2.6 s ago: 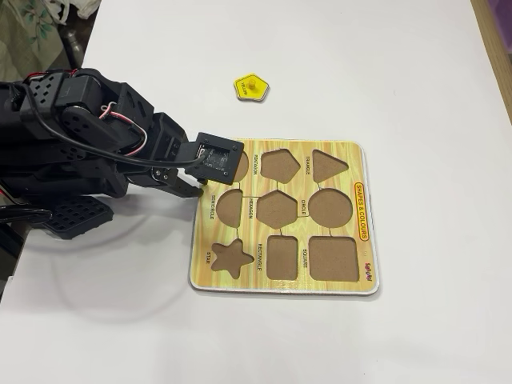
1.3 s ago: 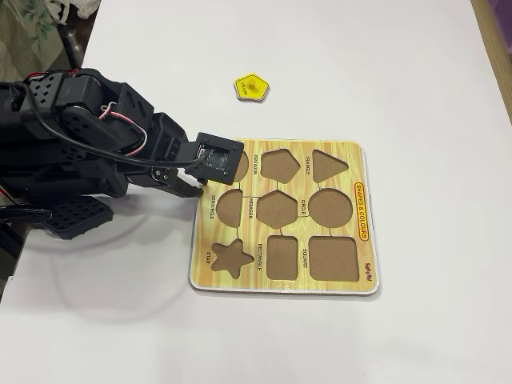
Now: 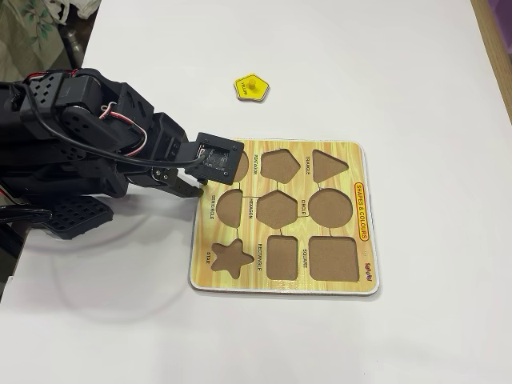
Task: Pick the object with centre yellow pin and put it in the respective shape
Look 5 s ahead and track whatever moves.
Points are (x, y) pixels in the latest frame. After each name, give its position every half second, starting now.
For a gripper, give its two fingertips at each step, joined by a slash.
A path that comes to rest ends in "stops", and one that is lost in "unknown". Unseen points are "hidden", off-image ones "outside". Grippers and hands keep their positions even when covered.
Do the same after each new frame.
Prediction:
gripper: (205, 188)/(202, 195) (205, 188)/(202, 195) (205, 188)/(202, 195) (205, 188)/(202, 195) (205, 188)/(202, 195) (196, 183)/(193, 190) (241, 145)/(239, 152) (240, 102)/(239, 108) (235, 87)/(234, 92) (238, 71)/(238, 76) (244, 67)/(244, 72)

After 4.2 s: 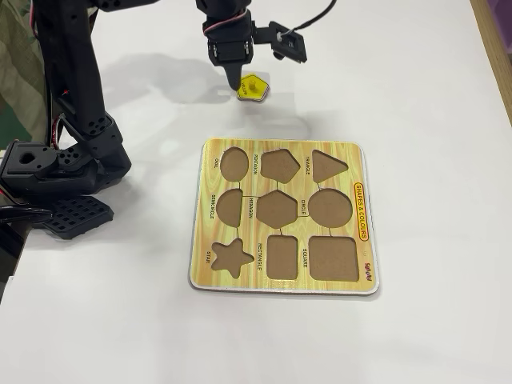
yellow pentagon puzzle piece: (251, 87) (251, 87) (251, 87) (251, 87) (251, 88) (250, 90) (247, 93) (247, 95) (253, 96) (270, 103) (291, 129)
gripper: (235, 85)/(235, 90) (241, 65)/(241, 70) (250, 72)/(250, 77) (255, 79)/(256, 84) (259, 77)/(259, 82) (255, 87)/(255, 93) (246, 95)/(246, 100) (245, 95)/(245, 98) (248, 96)/(248, 99) (276, 99)/(276, 102) (296, 123)/(296, 127)

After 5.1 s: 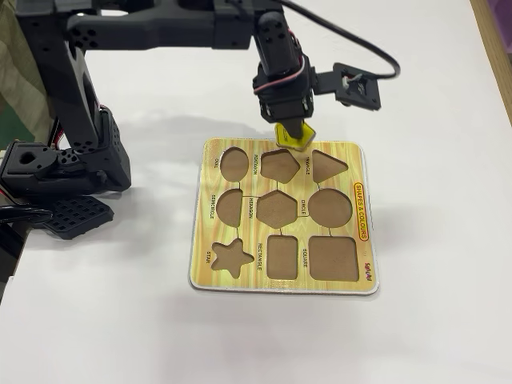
yellow pentagon puzzle piece: (294, 134) (288, 157) (277, 161) (279, 156) (279, 154) (282, 156) (284, 160) stops
gripper: (299, 130)/(299, 134) (294, 152)/(295, 156) (281, 159)/(281, 163) (279, 152)/(279, 156) (283, 150)/(283, 154) (288, 152)/(288, 156) (289, 158)/(289, 162) (290, 161)/(290, 165) (283, 161)/(283, 165) (283, 160)/(283, 163) (286, 158)/(286, 162)

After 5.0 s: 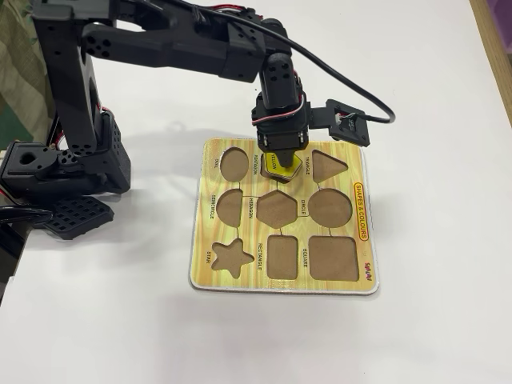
yellow pentagon puzzle piece: (282, 162) (282, 162) (293, 162) (298, 162) stops
gripper: (286, 158)/(286, 162) (286, 158)/(286, 162) (303, 154)/(304, 166) (304, 155)/(306, 176) (305, 155)/(307, 175) (293, 149)/(294, 170) (265, 149)/(264, 171) (236, 167)/(233, 190) (229, 174)/(226, 196) (208, 184)/(203, 206) (202, 186)/(198, 208)

